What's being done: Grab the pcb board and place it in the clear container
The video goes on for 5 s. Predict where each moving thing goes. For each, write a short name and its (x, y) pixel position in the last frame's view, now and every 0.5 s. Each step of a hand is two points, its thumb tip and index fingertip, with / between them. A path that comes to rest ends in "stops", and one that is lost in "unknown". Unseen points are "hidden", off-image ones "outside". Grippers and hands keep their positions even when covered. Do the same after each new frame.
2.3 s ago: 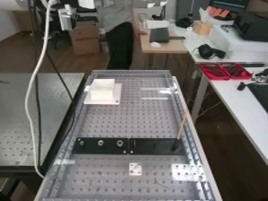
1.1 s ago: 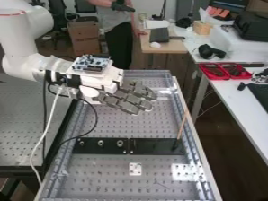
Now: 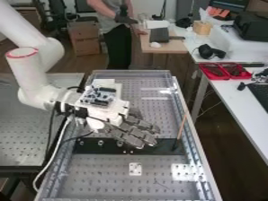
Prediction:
five-fingered robot hand: (141, 119)/(159, 132) (140, 125)/(161, 138) (142, 127)/(163, 139) (144, 129)/(165, 140) (145, 131)/(164, 142) (145, 133)/(163, 143) (146, 134)/(161, 144) (146, 134)/(160, 144) (147, 135)/(159, 144) (146, 121)/(159, 128) (147, 92)/(159, 95)
human hand in black glove on the left: (133, 20)/(138, 22) (134, 23)/(139, 25) (134, 24)/(139, 26) (135, 25)/(140, 27) (135, 26)/(140, 28) (135, 27)/(141, 29) (136, 27)/(141, 29) (136, 28)/(141, 30) (137, 28)/(142, 30) (136, 20)/(142, 21) (137, 8)/(142, 9)

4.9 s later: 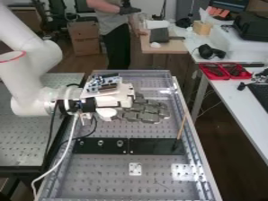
five-fingered robot hand: (146, 102)/(158, 107) (152, 53)/(163, 51) (155, 63)/(166, 62) (159, 74)/(168, 73) (160, 75)/(170, 75) (158, 62)/(169, 62) (156, 49)/(169, 50) (151, 42)/(166, 44) (147, 37)/(164, 41) stops
human hand in black glove on the left: (136, 9)/(141, 10) (141, 3)/(146, 3) (142, 7)/(147, 8) (142, 11)/(147, 12) (143, 13)/(148, 15) outside outside outside outside outside outside
bare human hand on the right: (138, 37)/(148, 34) (138, 37)/(148, 34) (138, 37)/(148, 34) (138, 36)/(148, 34) (140, 36)/(150, 34) (145, 37)/(154, 35) (150, 37)/(159, 36) (149, 35)/(159, 34) (141, 33)/(149, 33) outside outside

